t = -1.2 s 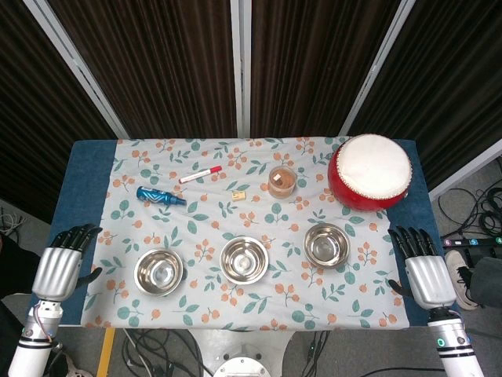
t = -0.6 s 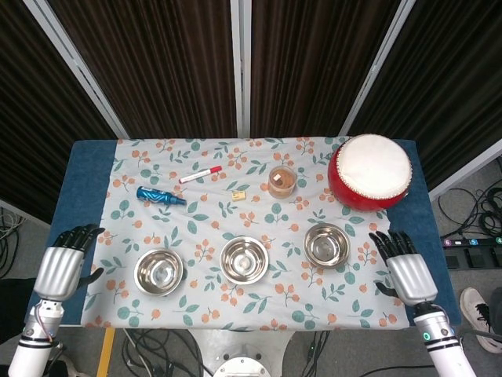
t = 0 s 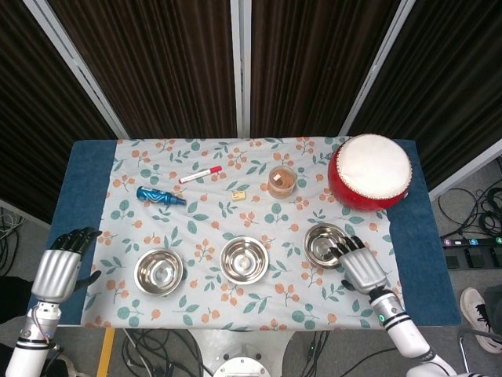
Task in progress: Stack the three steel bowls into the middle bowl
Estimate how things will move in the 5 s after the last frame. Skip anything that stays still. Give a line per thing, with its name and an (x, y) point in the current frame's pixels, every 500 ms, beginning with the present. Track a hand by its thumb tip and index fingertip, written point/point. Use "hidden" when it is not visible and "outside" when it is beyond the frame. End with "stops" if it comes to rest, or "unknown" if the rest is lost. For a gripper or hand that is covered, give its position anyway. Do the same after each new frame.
steel bowl: (326, 245) (327, 245) (327, 241) (323, 237) (278, 238) (240, 253) (236, 260) stops
left robot hand: (100, 272)/(102, 232) (100, 272)/(102, 232) (101, 270)/(102, 231) (101, 270)/(101, 231) (96, 271)/(94, 231) (90, 272)/(86, 231) (91, 272)/(88, 232) (121, 288)/(127, 252) (145, 301)/(158, 272) (147, 300)/(160, 276) (153, 296)/(165, 277)
right robot hand: (343, 282)/(330, 249) (332, 271)/(322, 248) (326, 265)/(319, 246) (322, 260)/(316, 243) (278, 263)/(270, 248) (249, 273)/(240, 258) (260, 265)/(240, 239) (298, 256)/(275, 213) (322, 249)/(303, 197) (331, 244)/(315, 191) (337, 240)/(323, 187)

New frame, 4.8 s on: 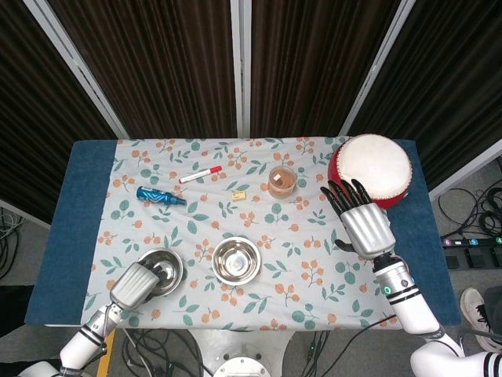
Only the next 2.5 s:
steel bowl: (159, 272) (165, 272) (166, 270) (182, 266) (220, 260) (235, 259)
left robot hand: (151, 297)/(162, 276) (157, 295)/(169, 278) (159, 293)/(170, 277) (175, 289)/(186, 272) (212, 283)/(223, 266) (215, 276)/(232, 257)
right robot hand: (336, 241)/(321, 188) (341, 239)/(329, 185) (345, 238)/(335, 183) (355, 232)/(351, 175) (377, 218)/(384, 157) (384, 214)/(395, 152)

